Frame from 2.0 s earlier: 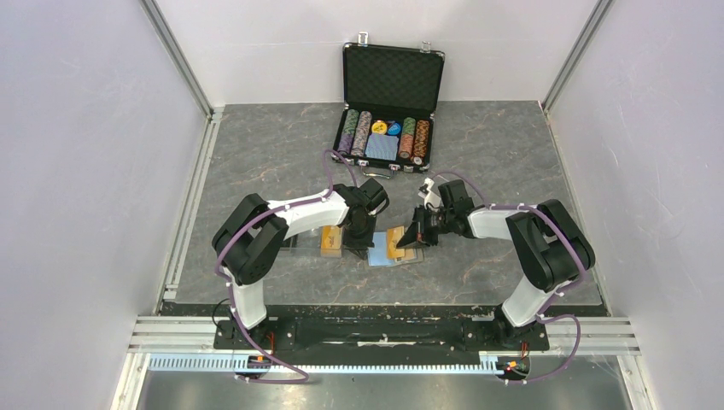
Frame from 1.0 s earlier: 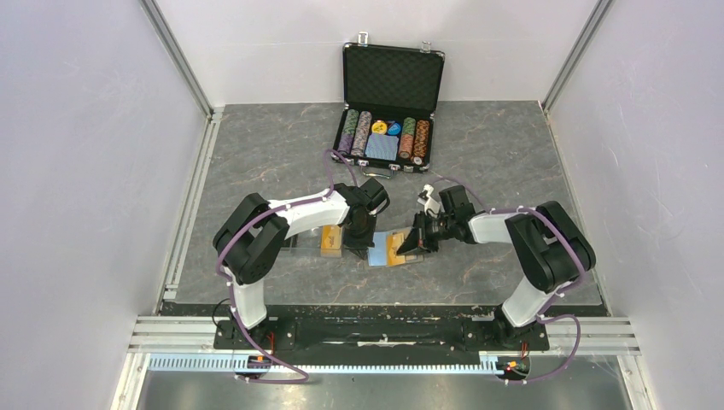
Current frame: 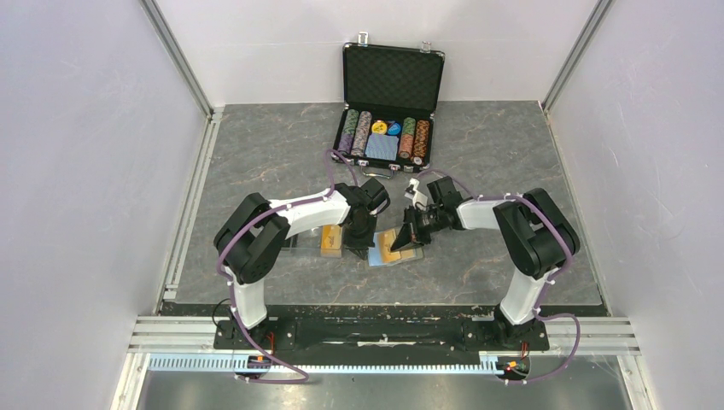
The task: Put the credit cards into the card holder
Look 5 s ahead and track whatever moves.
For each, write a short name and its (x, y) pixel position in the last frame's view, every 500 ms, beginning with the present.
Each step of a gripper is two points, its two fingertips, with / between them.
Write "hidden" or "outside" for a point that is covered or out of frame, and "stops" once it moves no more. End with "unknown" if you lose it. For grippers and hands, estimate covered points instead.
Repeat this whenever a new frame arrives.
robot's left gripper: (366, 258)/(366, 258) (366, 258)/(366, 258) (366, 258)/(366, 258) (367, 258)/(367, 258) (367, 258)/(367, 258) (364, 236)/(378, 236) (371, 241)/(381, 239) (369, 245)/(377, 243) stops

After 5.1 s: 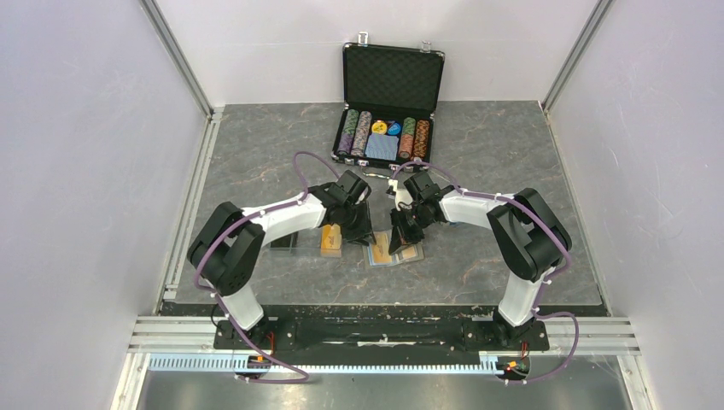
robot's left gripper: (370, 243)/(375, 242) (370, 245)/(378, 243) (380, 241)/(380, 241) (374, 238)/(382, 237) (392, 247)/(401, 245) (400, 241)/(412, 239) (369, 213)/(379, 207) (311, 210)/(321, 202) (266, 227)/(283, 222) (259, 236)/(271, 233) (268, 235)/(268, 235)
robot's right gripper: (390, 252)/(390, 252) (390, 252)/(390, 252) (389, 253)/(389, 253) (396, 233)/(397, 233) (405, 226)/(406, 226) (405, 228)/(407, 228) (398, 225)/(402, 225) (373, 231)/(378, 230) stops

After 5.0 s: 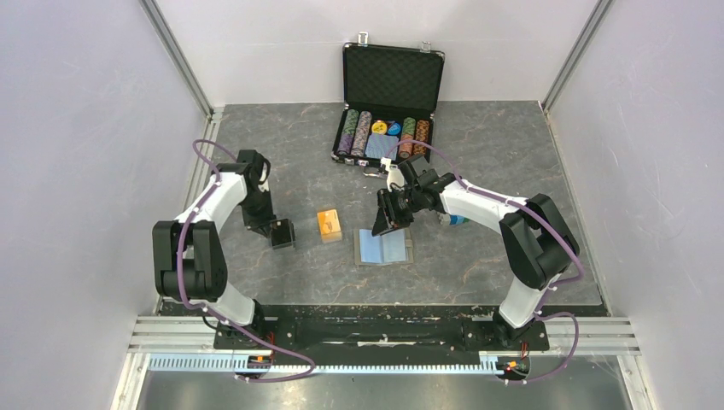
black credit card: (281, 232) (285, 227) (301, 221) (320, 216) (327, 214) stops
clear tray with card stacks: (305, 229) (309, 221) (325, 217) (345, 213) (352, 212) stops
robot's left gripper: (268, 235)/(268, 235) (273, 231)/(273, 231) (300, 221)/(300, 221) (317, 216)/(325, 212) (312, 219)/(318, 215) (316, 219)/(320, 217) stops
robot's right gripper: (373, 233)/(378, 232) (373, 233)/(378, 232) (370, 229)/(378, 228) (362, 215)/(372, 213) (346, 216)/(361, 213) (333, 221)/(351, 215) (332, 220)/(338, 217) (334, 217)/(338, 215) (337, 217)/(338, 217) stops

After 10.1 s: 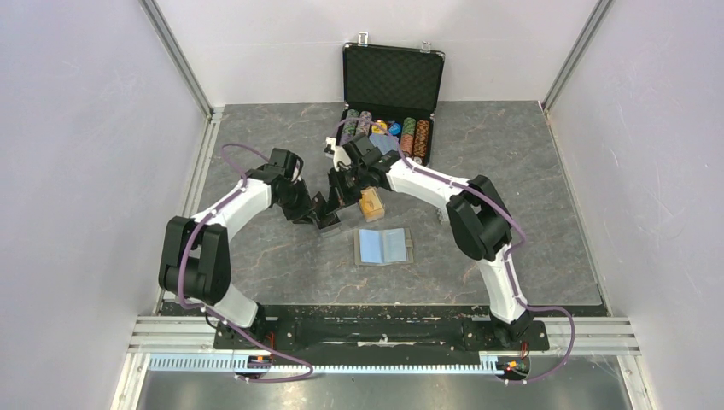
black credit card: (324, 204) (333, 183) (339, 173) (344, 173) (348, 173) (355, 176) (365, 182) (384, 204) (393, 226) (397, 239) (394, 244)
robot's left gripper: (314, 221)/(318, 218) (318, 190)/(333, 182) (335, 187)/(343, 181) (342, 178)/(342, 178) (345, 177)/(345, 177) (348, 178)/(348, 178) (344, 187)/(349, 181) (350, 217)/(357, 213) (366, 244)/(368, 244) (359, 255)/(359, 255) (357, 259)/(357, 259)
robot's right gripper: (327, 211)/(327, 211) (340, 186)/(340, 186) (345, 180)/(345, 180) (350, 177)/(359, 181) (357, 176)/(360, 179) (357, 173)/(357, 173) (360, 181)/(360, 181) (392, 203)/(392, 203) (404, 237)/(404, 237) (402, 237)/(402, 237) (399, 244)/(399, 244)

